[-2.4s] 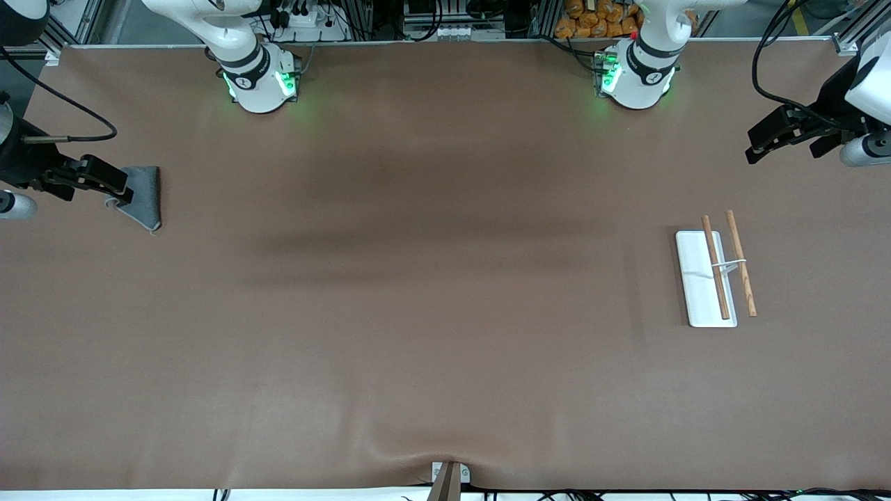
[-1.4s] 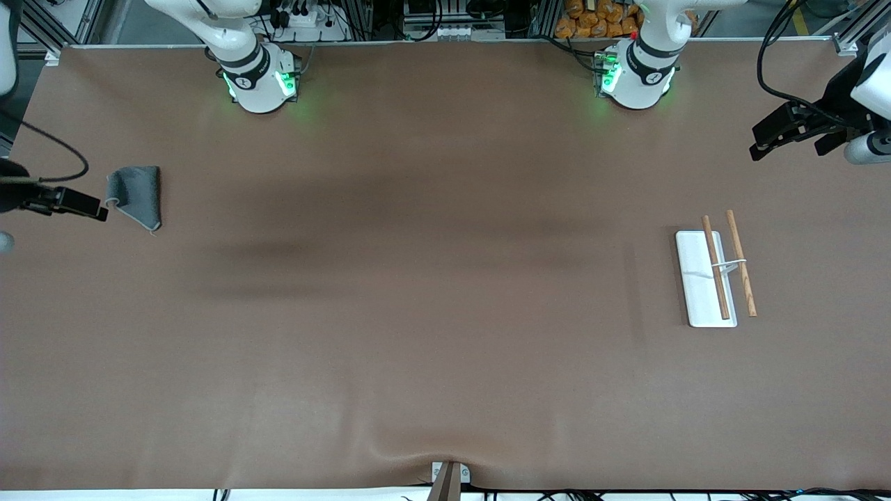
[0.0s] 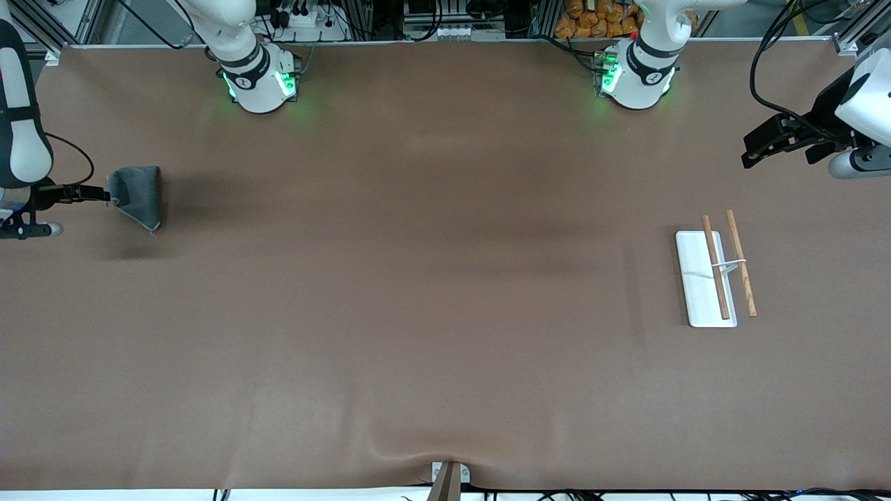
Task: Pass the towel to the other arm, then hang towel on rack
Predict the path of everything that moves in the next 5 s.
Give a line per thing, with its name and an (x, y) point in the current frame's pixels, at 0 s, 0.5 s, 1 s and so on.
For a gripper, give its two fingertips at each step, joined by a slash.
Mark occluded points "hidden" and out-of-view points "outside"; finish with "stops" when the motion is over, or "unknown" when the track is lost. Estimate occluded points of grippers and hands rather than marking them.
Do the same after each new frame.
grey towel: (139, 195) (139, 195) (139, 195) (133, 195) (138, 198) (171, 201) (228, 212) (307, 228) (393, 245) (476, 256) (500, 271)
robot's left gripper: (746, 164)/(804, 159) (744, 165)/(802, 161) (743, 166)/(801, 162) (740, 166)/(798, 163) (741, 167)/(799, 163) (739, 170)/(797, 166) (740, 170)/(797, 166) (708, 202)/(760, 200) (669, 236)/(712, 232) (622, 258)/(661, 243) (588, 275)/(617, 247)
robot's right gripper: (70, 198)/(105, 196) (83, 202)/(110, 198) (106, 200)/(113, 199) (106, 197)/(106, 197) (72, 186)/(73, 185) (110, 182)/(111, 182) (181, 188)/(182, 189) (275, 202)/(276, 202) (371, 212)/(371, 213) (469, 220)/(469, 221) (478, 251)/(477, 252)

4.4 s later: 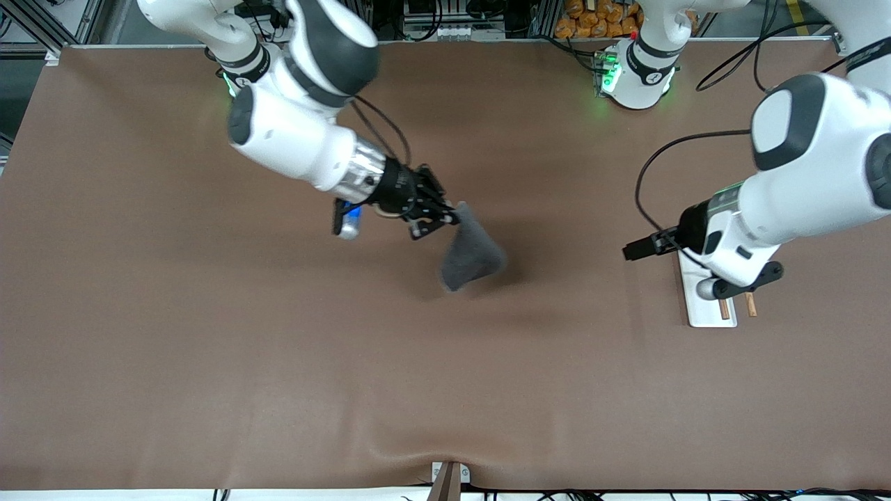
grey towel: (472, 253) (496, 269) (520, 284) (499, 304) (508, 302) (509, 303) (506, 300) (505, 299) (525, 296) (557, 293) (612, 281)
robot's left gripper: (627, 254)/(667, 241) (592, 272)/(622, 246) (564, 293)/(585, 258) (550, 320)/(565, 283) (537, 339)/(548, 301) (529, 338)/(541, 301) (525, 331)/(531, 309) (526, 322)/(526, 321) (532, 310)/(532, 309) (590, 282)/(590, 281) (633, 267)/(634, 266)
robot's right gripper: (458, 219)/(458, 220) (474, 247)/(474, 249) (505, 260)/(505, 262) (511, 274)/(511, 275) (512, 274)/(512, 275) (512, 274)/(512, 276) (512, 275)/(511, 276) (511, 275)/(511, 276) (499, 253)/(489, 287) (451, 225)/(448, 275) (366, 201)/(380, 249)

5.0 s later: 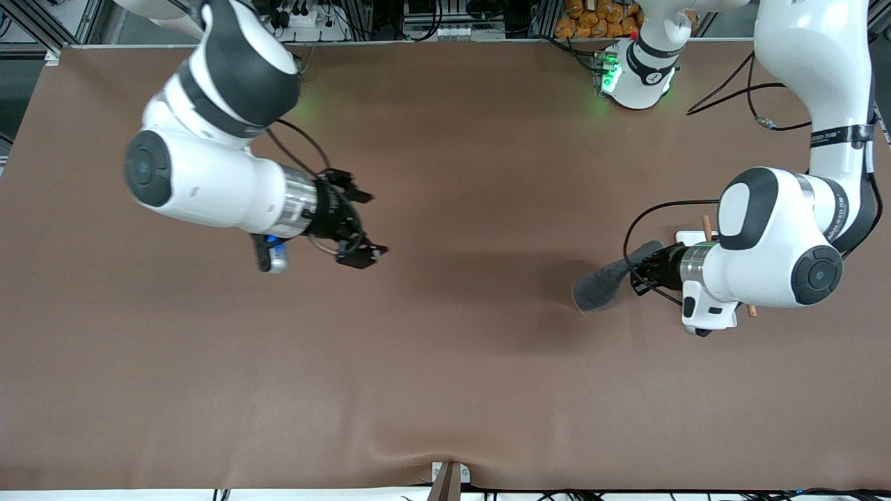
grey towel: (608, 281) (658, 282) (678, 269) (697, 257) (706, 256) (712, 256) (718, 255) (726, 257) (732, 257) (724, 259) (717, 260)
robot's left gripper: (630, 268)/(631, 267) (685, 265)/(686, 265) (708, 242)/(709, 241) (734, 239)/(735, 238) (748, 244)/(749, 244) (755, 248)/(756, 248) (766, 253)/(767, 253) (780, 261)/(781, 261) (791, 263)/(792, 263) (785, 264)/(795, 263) (778, 265)/(812, 264)
robot's right gripper: (373, 201)/(386, 249) (300, 192)/(329, 231) (177, 200)/(218, 225) (127, 203)/(177, 214) (120, 202)/(167, 210) (70, 196)/(123, 205) (81, 192)/(134, 200) (73, 185)/(128, 188) (68, 179)/(124, 181) (49, 176)/(107, 179) (44, 178)/(102, 181)

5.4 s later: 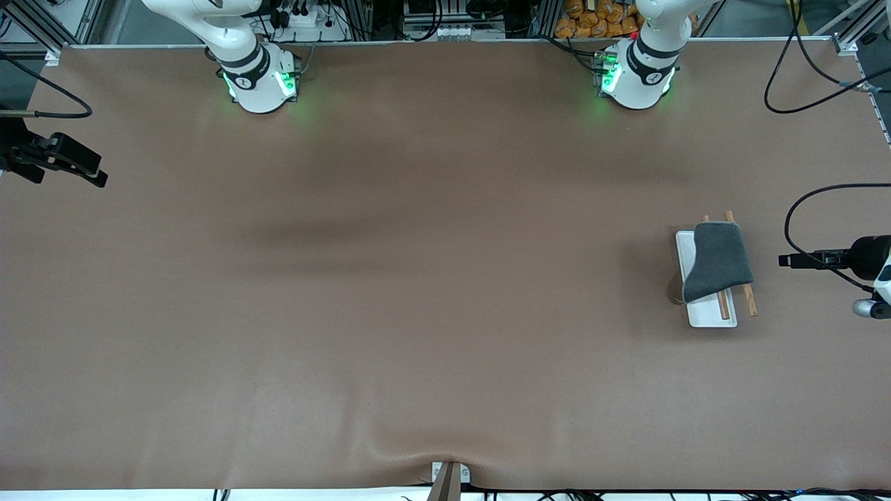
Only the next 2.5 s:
robot's left gripper: (782, 261)/(818, 259) (763, 242)/(807, 236) (750, 224)/(802, 222) (747, 207)/(805, 207) (736, 200)/(795, 199) (744, 186)/(804, 185)

